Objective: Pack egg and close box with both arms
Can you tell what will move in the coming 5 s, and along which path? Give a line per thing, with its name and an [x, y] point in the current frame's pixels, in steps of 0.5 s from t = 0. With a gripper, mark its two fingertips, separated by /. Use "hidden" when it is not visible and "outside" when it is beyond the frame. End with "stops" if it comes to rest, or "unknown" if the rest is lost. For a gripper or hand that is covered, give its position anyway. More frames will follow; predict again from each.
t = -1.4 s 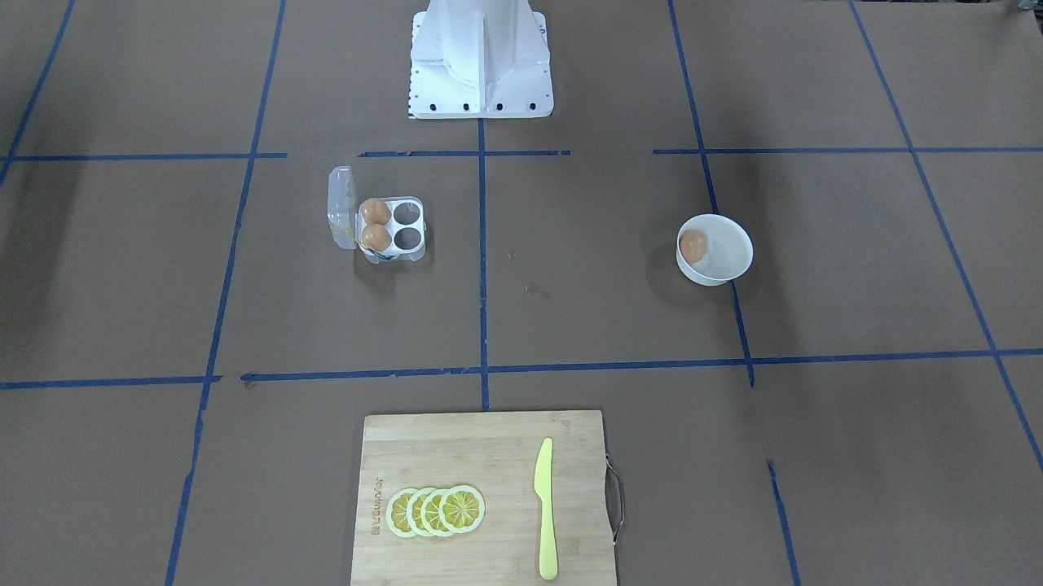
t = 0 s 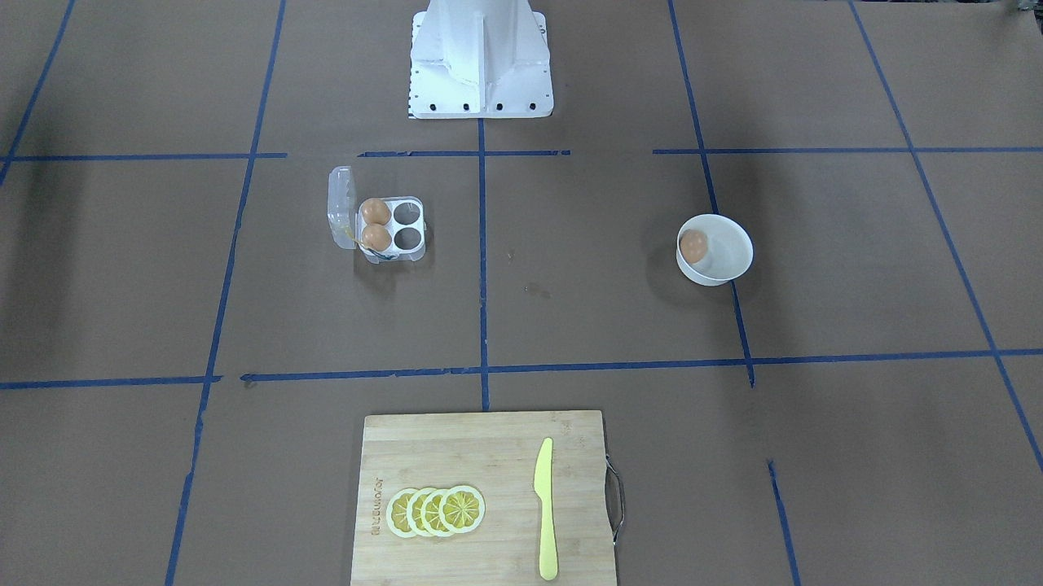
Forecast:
robot's left gripper: outside outside outside [973, 264]/[911, 232] [837, 256]/[782, 235] [783, 248]/[729, 236] [752, 251]/[706, 243] [727, 252]/[681, 243] stops

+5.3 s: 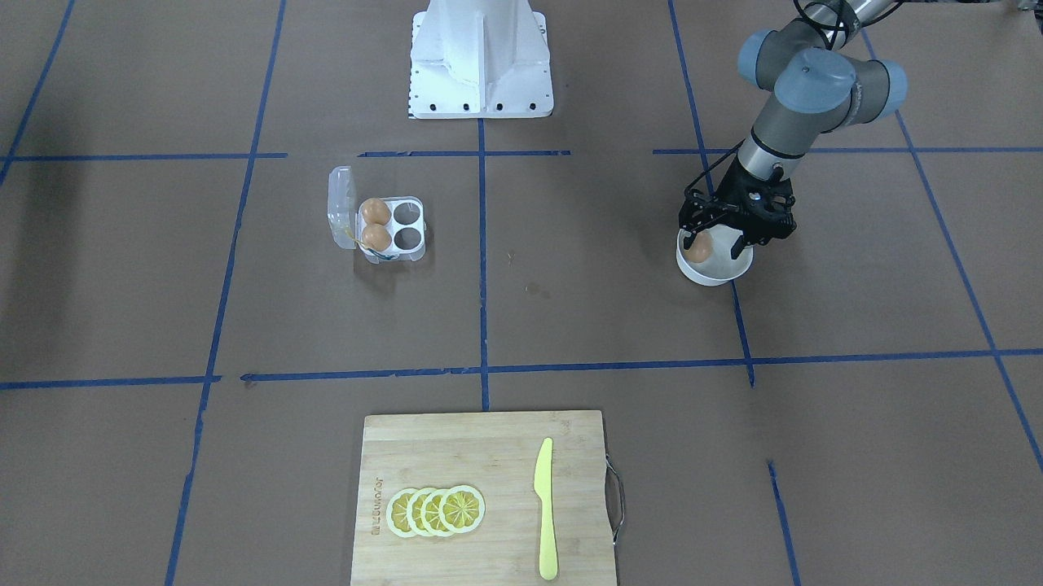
brown egg: [699, 247] [703, 247] [706, 247] [708, 247] [710, 247] [710, 247] [707, 247] [704, 247] [627, 234] [541, 218] [464, 205]
robot's left gripper: [731, 255]/[687, 246] [732, 257]/[689, 247] [730, 257]/[690, 248] [727, 256]/[690, 248] [723, 255]/[692, 248] [720, 255]/[694, 249] [718, 252]/[693, 245] [719, 259]/[692, 247] [639, 261]/[612, 240] [547, 237]/[524, 212] [465, 223]/[446, 199]

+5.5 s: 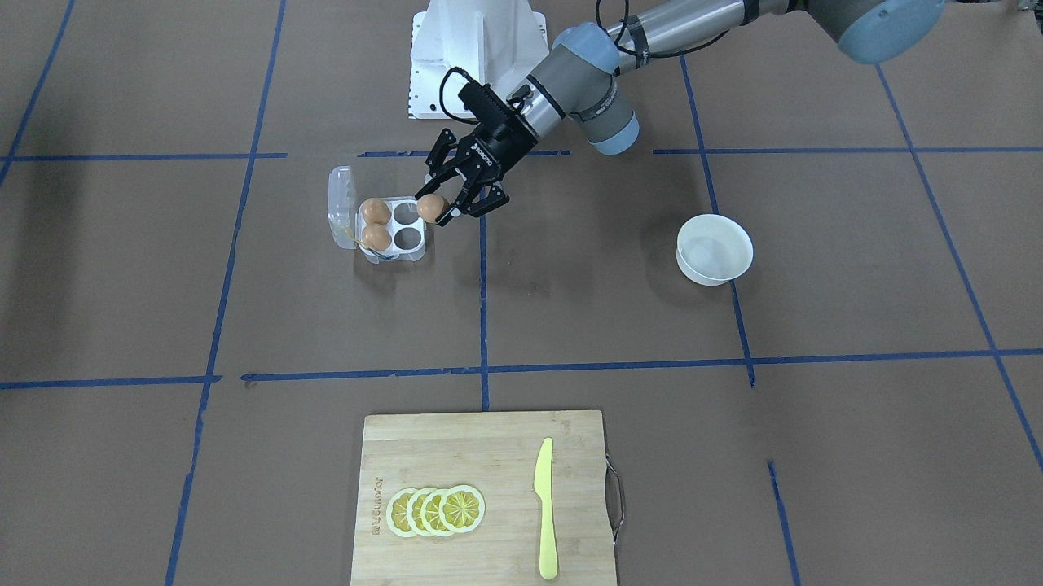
brown egg: [432, 207] [409, 208] [398, 206] [394, 203] [398, 206] [402, 208] stops
robot's left gripper: [434, 222]/[418, 201] [410, 223]/[394, 202] [404, 223]/[389, 202] [401, 218]/[387, 197] [399, 212]/[386, 192] [398, 208]/[383, 184] [398, 207]/[381, 178] [392, 203]/[373, 168] [434, 198]/[401, 148] [530, 216]/[479, 177] [692, 234]/[623, 211]

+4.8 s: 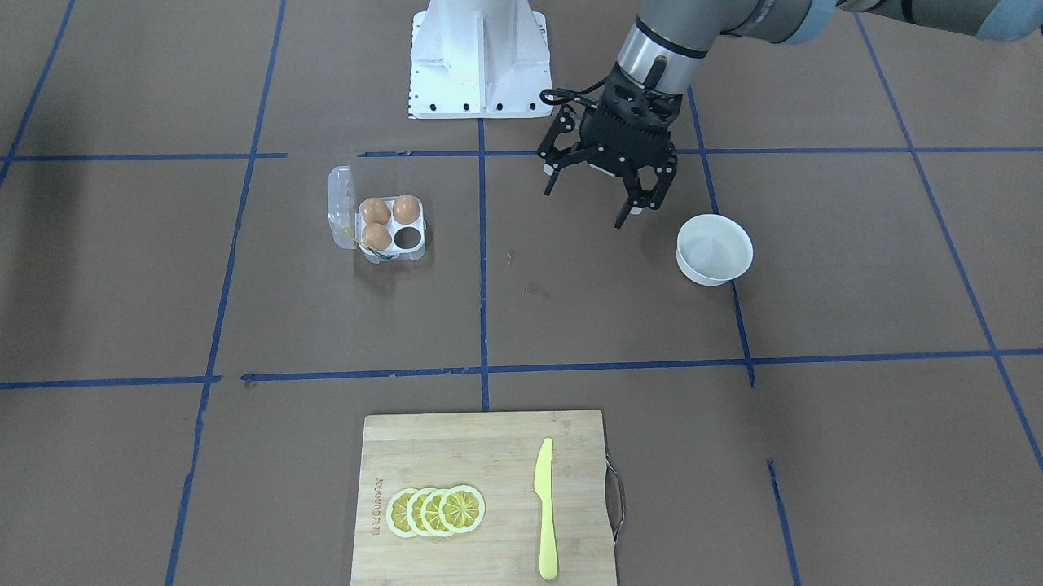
robot's left gripper: [612, 224]/[550, 194] [795, 247]/[723, 240] [997, 266]/[921, 265] outside outside outside outside outside outside outside outside
robot's right gripper: outside outside outside outside [48, 205]/outside [191, 186]/[133, 202] [310, 190]/[257, 202] [402, 194]/[349, 207] [387, 198]/[332, 208] [302, 226]/[240, 235] [100, 247]/[22, 260]

